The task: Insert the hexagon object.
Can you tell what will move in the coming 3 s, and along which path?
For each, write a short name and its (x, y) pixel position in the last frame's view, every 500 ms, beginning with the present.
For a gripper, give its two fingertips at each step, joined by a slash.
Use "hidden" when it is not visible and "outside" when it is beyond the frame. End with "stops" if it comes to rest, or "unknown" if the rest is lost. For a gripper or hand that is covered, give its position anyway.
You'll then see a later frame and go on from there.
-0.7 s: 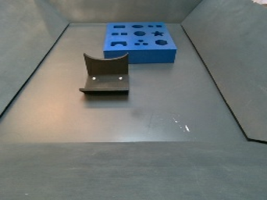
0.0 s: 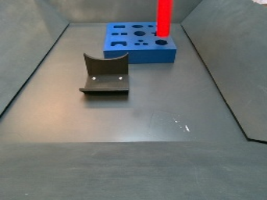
red hexagonal peg: (164, 11) (166, 22) (164, 21) (165, 21) (164, 23) (162, 27) (161, 30)
robot gripper: outside (159, 4)/(176, 5) (157, 3)/(174, 4) (158, 3)/(175, 4) (158, 7)/(174, 9) (156, 14)/(171, 16) (154, 20)/(169, 22)

